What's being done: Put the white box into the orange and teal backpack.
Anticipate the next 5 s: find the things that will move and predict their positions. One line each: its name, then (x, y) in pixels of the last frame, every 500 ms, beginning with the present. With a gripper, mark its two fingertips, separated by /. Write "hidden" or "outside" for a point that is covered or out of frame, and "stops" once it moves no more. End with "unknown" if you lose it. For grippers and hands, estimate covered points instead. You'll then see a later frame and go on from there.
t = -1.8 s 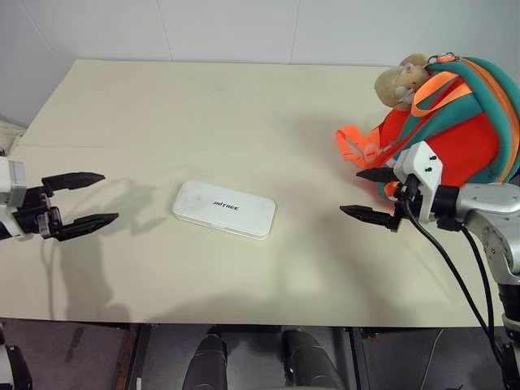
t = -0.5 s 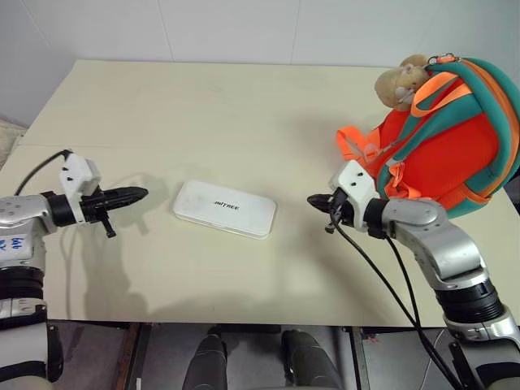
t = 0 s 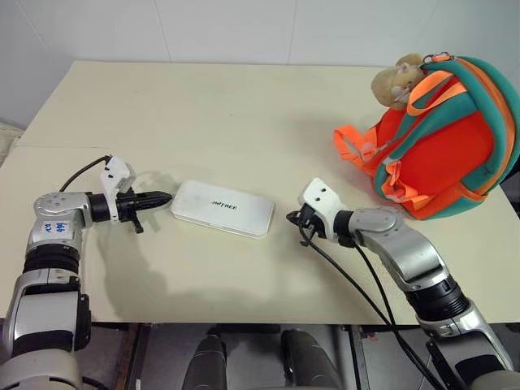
white box: (224, 210) (224, 210) (230, 219) (226, 232) (228, 241) (229, 242) stops
left gripper: (172, 196)/(172, 198) (176, 199)/(175, 202) (180, 219)/(179, 222) (176, 239)/(175, 243) (175, 250)/(174, 254) (154, 237)/(158, 246) (144, 223)/(155, 236) (147, 228)/(159, 231) (159, 237)/(170, 231) (174, 241)/(185, 234) (188, 245)/(197, 236)
right gripper: (287, 214)/(286, 217) (274, 213)/(273, 215) (281, 214)/(280, 217) (281, 230)/(280, 232) (283, 235)/(282, 237) (295, 224)/(292, 237) (306, 212)/(298, 239) (308, 207)/(297, 239) (304, 207)/(292, 238) (298, 207)/(287, 238) (294, 206)/(285, 237)

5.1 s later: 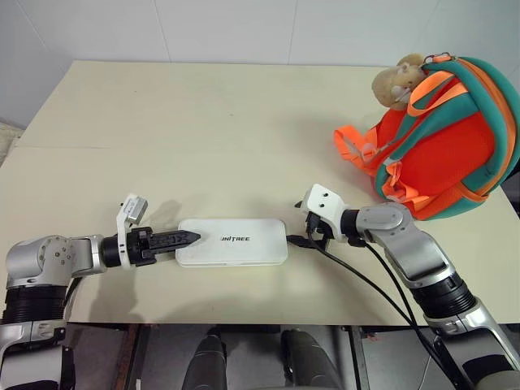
white box: (232, 242) (231, 223) (230, 205) (236, 197) (240, 196) (238, 199) (218, 193) (173, 175) (151, 161) (149, 156) (116, 154)
orange and teal backpack: (445, 140) (445, 140) (445, 140) (445, 140) (445, 140) (446, 138) (439, 134) (362, 136) (314, 170) (305, 195) (304, 200)
tan plush keychain: (400, 83) (400, 83) (400, 83) (400, 83) (400, 83) (400, 82) (390, 80) (290, 97) (249, 161) (244, 215) (248, 224)
left gripper: (191, 245)/(201, 236) (192, 227)/(200, 219) (192, 209)/(198, 201) (198, 205)/(203, 197) (202, 204)/(207, 195) (201, 207)/(206, 198) (184, 202)/(188, 193) (145, 183)/(145, 175) (120, 169)/(120, 161) (113, 159)/(111, 154) (76, 150)/(71, 155)
right gripper: (294, 206)/(285, 237) (304, 196)/(291, 226) (314, 185)/(297, 215) (392, 176)/(360, 196) (404, 156)/(370, 159) (407, 137)/(386, 131) (382, 120)/(370, 114) (292, 117)/(284, 119) (289, 186)/(281, 193) (286, 236)/(282, 244) (290, 241)/(286, 248)

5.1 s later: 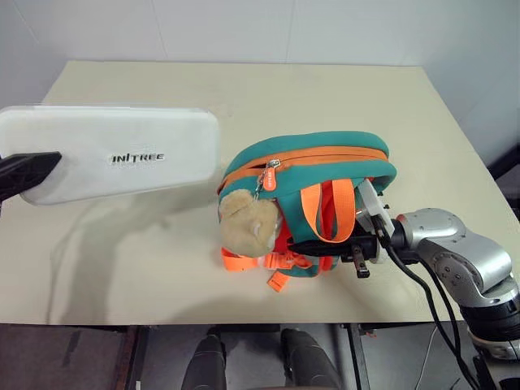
white box: (107, 154) (132, 176) (171, 161) (211, 163) (228, 163) (192, 161) (227, 178) (267, 180) hidden hidden hidden
orange and teal backpack: (304, 200) (305, 193) (306, 193) (310, 193) (314, 191) (302, 188) stops
tan plush keychain: (249, 224) (254, 219) (257, 223) (258, 215) (264, 212) (280, 249) (262, 224) (245, 210) (248, 213) (241, 206) (242, 210)
left gripper: (67, 149)/(62, 155) (86, 159)/(90, 183) (128, 139)/(137, 169) (180, 140)/(186, 166) (204, 140)/(208, 164) (154, 128)/(162, 164) (205, 154)/(211, 180) (260, 163)/(265, 188) (249, 148)/(257, 189) (214, 116)/(232, 165) (176, 142)/(195, 191)
right gripper: (291, 241)/(288, 247) (290, 232)/(287, 237) (289, 231)/(285, 236) (289, 230)/(285, 236) (292, 227)/(288, 233) (294, 228)/(290, 234) (290, 226)/(286, 232) (279, 227)/(275, 232) stops

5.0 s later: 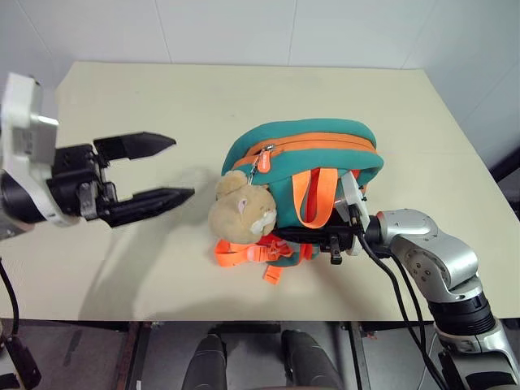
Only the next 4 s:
orange and teal backpack: (300, 189) (299, 188) (298, 188) (298, 183) (294, 178) (291, 178) (287, 177) (290, 178) (294, 184)
tan plush keychain: (242, 210) (244, 207) (246, 209) (236, 196) (201, 169) (170, 169) (169, 197) (193, 222) (199, 229)
left gripper: (176, 142)/(195, 191) (221, 174)/(240, 225) (244, 193)/(258, 240) (230, 189)/(238, 214) (196, 163)/(203, 189) (166, 162)/(170, 187) (164, 187)/(168, 210) (177, 203)/(190, 228) (176, 180)/(186, 211)
right gripper: (276, 227)/(272, 232) (275, 223)/(271, 228) (274, 223)/(270, 228) (272, 219)/(268, 223) (278, 206)/(275, 210) (284, 199)/(281, 203) (284, 201)/(280, 204) (288, 201)/(283, 208) (305, 203)/(289, 226)

